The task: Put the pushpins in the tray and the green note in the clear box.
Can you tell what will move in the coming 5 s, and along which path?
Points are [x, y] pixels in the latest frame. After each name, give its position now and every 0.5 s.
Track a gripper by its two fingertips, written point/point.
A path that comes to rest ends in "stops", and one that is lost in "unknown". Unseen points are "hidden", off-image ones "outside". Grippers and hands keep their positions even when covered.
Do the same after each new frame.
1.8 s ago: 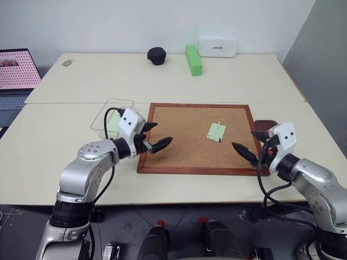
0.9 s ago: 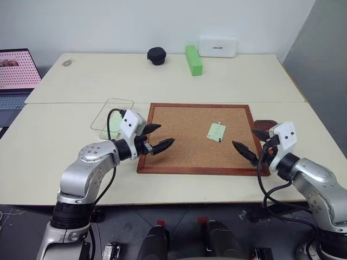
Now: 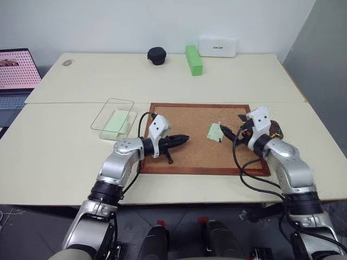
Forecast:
white pushpin: [219, 123] [219, 123] [219, 123] hidden hidden hidden hidden hidden hidden [267, 127] [267, 127]
left gripper: [189, 138]/[188, 136] [190, 143]/[189, 142] stops
right gripper: [220, 125]/[238, 115] [213, 126]/[230, 117] [209, 126]/[221, 119] [212, 123]/[217, 120] [219, 121]/[222, 119] [246, 115]/[248, 113] [262, 118]/[264, 116] [262, 124]/[275, 119] [236, 131]/[253, 120] [214, 139]/[229, 127] [208, 141]/[217, 133]

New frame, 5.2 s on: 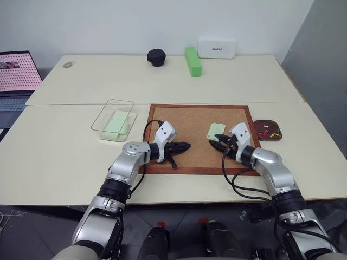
black pushpin: [220, 140] hidden hidden hidden hidden hidden hidden [269, 131] stops
right gripper: [209, 141]/[214, 135] [213, 137]/[214, 135] [215, 130]/[216, 129] [231, 123]/[232, 121] [258, 122]/[261, 119] [258, 130]/[265, 124] [234, 131]/[247, 122] [212, 134]/[228, 123] [200, 140]/[211, 130] [203, 135]/[206, 132] [205, 134]/[206, 132]

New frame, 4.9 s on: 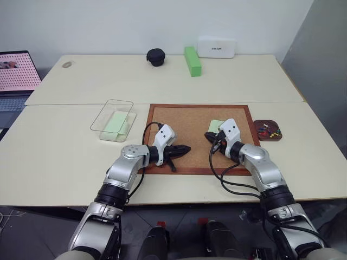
green paper note: [216, 129] [221, 123] [225, 119] [208, 128] [200, 134] [198, 135] [197, 135] [197, 135] [199, 133] [205, 125] [210, 111]
left gripper: [191, 148]/[190, 147] [190, 142]/[188, 140] [192, 134]/[187, 131] [205, 129]/[194, 121] [208, 135]/[198, 129] [204, 133]/[198, 129] [200, 131]/[197, 129] [199, 129]/[197, 128] [198, 125]/[197, 125] [193, 113]/[191, 116] [190, 102]/[186, 115]
right gripper: [204, 134]/[205, 133] [209, 132]/[210, 130] [213, 130]/[214, 128] [197, 141]/[198, 139] [190, 147]/[192, 145] [192, 140]/[194, 138] [194, 134]/[196, 132] [196, 132]/[197, 130] [199, 133]/[200, 131] [205, 127]/[207, 125] [208, 116]/[210, 113]

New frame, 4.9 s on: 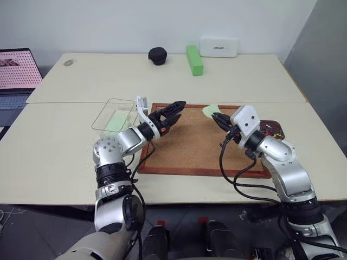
green paper note: [213, 112] [200, 108] [201, 108] [203, 104] [204, 102] [204, 103] [205, 105] [207, 108] [209, 105] [203, 103] [197, 105]
left gripper: [186, 102]/[181, 114] [208, 102]/[204, 120] [208, 102]/[205, 107] [205, 104]/[204, 108] [206, 107]/[205, 110] [206, 109]/[206, 112] [202, 109]/[201, 111] [197, 106]/[195, 108] [189, 94]/[188, 105] [196, 88]/[196, 108] [203, 92]/[201, 111]
right gripper: [211, 115]/[213, 113] [196, 119]/[197, 115] [197, 116]/[199, 114] [200, 113]/[201, 111] [202, 106]/[204, 103] [204, 102]/[206, 99] [205, 106]/[207, 104] [209, 109]/[210, 107] [212, 105]/[214, 103] [205, 104]/[207, 101] [198, 106]/[200, 104]

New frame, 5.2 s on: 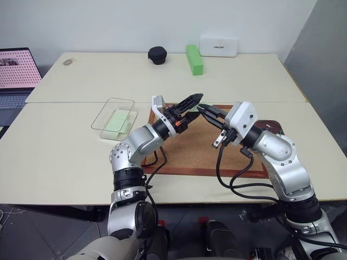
green paper note: [196, 106] [197, 102] [200, 103] [200, 104] [200, 105] [200, 107] [201, 111] [210, 119] [229, 136] [224, 137] [222, 134]
left gripper: [203, 94]/[200, 112] [201, 99]/[200, 102] [204, 100]/[202, 103] [204, 100]/[202, 103] [203, 101]/[202, 104] [203, 104]/[202, 107] [203, 109]/[202, 111] [216, 115]/[214, 117] [240, 133]/[238, 132] [234, 134]/[233, 132] [233, 131]/[231, 129]
right gripper: [197, 107]/[198, 105] [197, 107]/[198, 105] [196, 112]/[201, 105] [194, 113]/[201, 105] [196, 112]/[200, 107] [198, 108]/[200, 106] [206, 104]/[208, 101] [239, 104]/[241, 102] [269, 128]/[271, 126] [267, 125]/[272, 124] [263, 121]/[280, 119]

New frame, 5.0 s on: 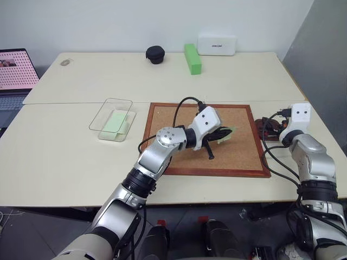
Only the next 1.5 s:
green paper note: [222, 134] [187, 128] [143, 122] [118, 118]
left gripper: [233, 131]/[231, 129] [191, 123]/[189, 121] [141, 113]/[138, 113] [111, 108]/[107, 107]
right gripper: [263, 121]/[280, 119] [238, 121]/[256, 112] [211, 124]/[228, 108] [195, 126]/[210, 106]

